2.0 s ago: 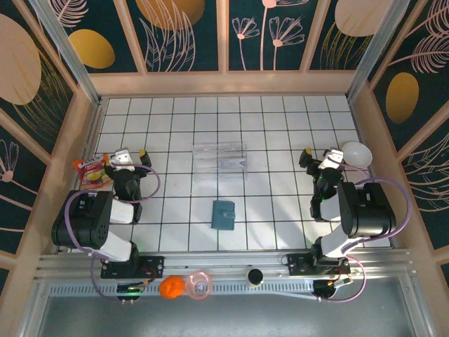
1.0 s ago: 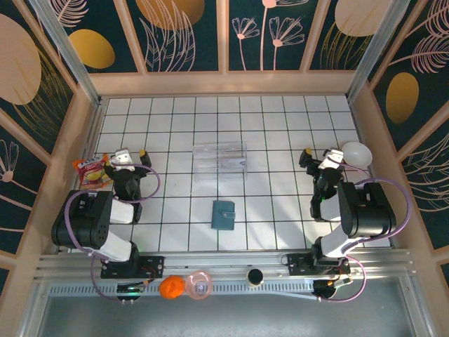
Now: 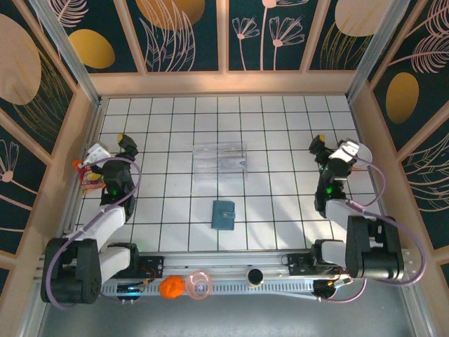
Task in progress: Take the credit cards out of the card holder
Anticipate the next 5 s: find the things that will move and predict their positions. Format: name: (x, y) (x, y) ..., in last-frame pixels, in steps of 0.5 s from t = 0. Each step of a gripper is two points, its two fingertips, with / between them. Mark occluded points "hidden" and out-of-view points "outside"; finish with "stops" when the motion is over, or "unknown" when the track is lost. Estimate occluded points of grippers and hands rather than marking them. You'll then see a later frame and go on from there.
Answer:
teal card holder: (223, 215) (223, 215) (223, 215) (222, 216) (220, 215) (219, 213) (227, 193) (221, 172) (215, 170) (218, 170) (220, 171)
robot's left gripper: (100, 153)/(119, 136) (122, 159)/(132, 142) (158, 175)/(165, 166) (169, 189)/(177, 182) (184, 202)/(194, 197) (187, 204)/(199, 199) (194, 190)/(203, 188) (206, 176)/(210, 179) (209, 176)/(210, 178) (214, 174)/(214, 174) (216, 178)/(216, 178)
robot's right gripper: (323, 137)/(346, 148) (301, 139)/(316, 152) (234, 189)/(241, 191) (226, 204)/(235, 206) (227, 207)/(234, 209) (226, 204)/(226, 204) (229, 183)/(229, 183) (226, 161)/(226, 161) (221, 157)/(221, 157) (220, 153)/(228, 155) (221, 171)/(234, 170)

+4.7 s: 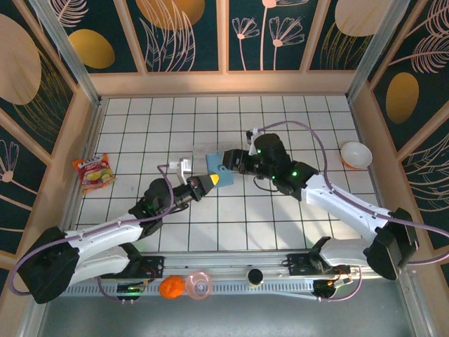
teal card holder: (220, 170) (221, 172) (220, 172) (217, 172) (214, 174) (213, 173) (213, 175) (214, 183) (219, 202) (212, 211) (208, 211)
robot's left gripper: (215, 176)/(216, 176) (216, 178)/(216, 178) (215, 180)/(216, 180) (213, 178)/(213, 178) (209, 181)/(210, 181) (209, 180)/(210, 180) (210, 181)/(210, 181) (209, 187)/(211, 186) (212, 213)/(217, 212) (201, 205)/(213, 202) (189, 204)/(203, 201)
robot's right gripper: (224, 157)/(235, 159) (219, 170)/(233, 170) (222, 172)/(227, 171) (232, 173)/(232, 173) (239, 170)/(249, 169) (226, 174)/(236, 172) (227, 172)/(232, 171) (230, 177)/(230, 177) (237, 210)/(238, 210) (222, 204)/(222, 204) (216, 204)/(216, 204)

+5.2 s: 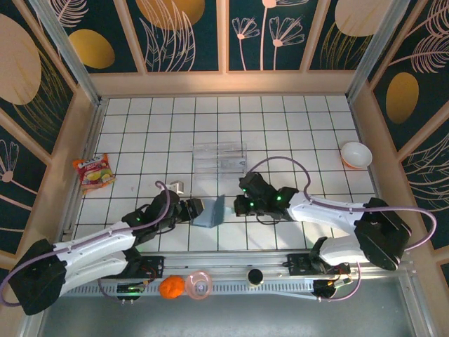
robot's left gripper: (191, 206)/(201, 204) (205, 203)/(208, 203) (206, 203)/(210, 202) (193, 202)/(202, 200) (190, 211)/(202, 208) (196, 209)/(205, 207) (201, 208)/(205, 206) stops
robot's right gripper: (236, 207)/(236, 207) (245, 212)/(250, 212) (240, 191)/(245, 191) (223, 209)/(224, 209) (233, 213)/(233, 213) (233, 213)/(233, 213) (231, 212)/(231, 212) (231, 212)/(231, 212) (215, 203)/(226, 201) (209, 202)/(222, 201) (211, 204)/(225, 203)

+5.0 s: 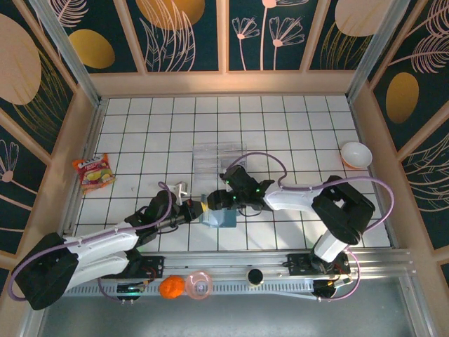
white credit card: hidden hidden (209, 213) (206, 214) (206, 214) (206, 214) (210, 213) (220, 212) (222, 208) (223, 203) (227, 188)
robot's left gripper: (204, 207)/(204, 206) (204, 207)/(204, 207) (203, 207)/(203, 207) (193, 213)/(197, 211) (193, 211)/(197, 210) (197, 211)/(198, 211) (200, 211)/(200, 211) (200, 211)/(200, 211) (201, 210)/(202, 210) (203, 209)/(203, 209) (206, 206)/(207, 205)
robot's right gripper: (210, 204)/(224, 202) (223, 204)/(238, 204) (220, 200)/(230, 199) (214, 209)/(220, 208) (212, 210)/(218, 210) (214, 211)/(219, 211) (215, 211)/(216, 211) (227, 209)/(227, 209) (225, 207)/(225, 207) (223, 209)/(223, 209) (226, 170)/(227, 170)

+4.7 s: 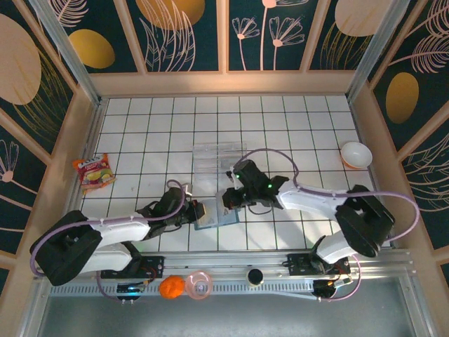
white credit card: (224, 202) (229, 180) (232, 164) stops
robot's left gripper: (204, 209)/(204, 209) (204, 200)/(209, 199) (193, 202)/(202, 200) (190, 208)/(199, 205) (191, 205)/(200, 202) (190, 207)/(199, 204) (190, 207)/(199, 204) (189, 207)/(198, 204) (189, 202)/(200, 199) (187, 200)/(199, 196) (185, 201)/(198, 196)
robot's right gripper: (224, 202)/(224, 202) (232, 158)/(232, 158) (230, 154)/(230, 154) (229, 156)/(229, 156) (232, 159)/(232, 159) (235, 161)/(235, 161) (235, 165)/(235, 165) (232, 166)/(232, 161) (216, 143)/(218, 137) (230, 164)/(230, 164) (233, 175)/(233, 175)

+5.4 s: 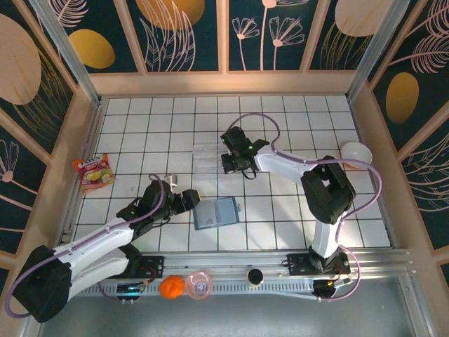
robot's left gripper: (185, 200)/(198, 196) (184, 203)/(197, 198) (177, 206)/(190, 201) (176, 208)/(188, 202) (182, 209)/(190, 206) (195, 208)/(195, 208) (201, 209)/(201, 209) (208, 205)/(208, 205) (234, 211)/(234, 211) (212, 198)/(216, 197) (193, 206)/(201, 204)
robot's right gripper: (230, 164)/(230, 164) (225, 165)/(230, 164) (203, 216)/(210, 210) (201, 219)/(208, 213) (207, 211)/(207, 211) (210, 209)/(210, 209) (212, 210)/(212, 210) (236, 200)/(246, 199) (249, 196)/(255, 196) (230, 199)/(237, 198) (213, 206)/(217, 205)

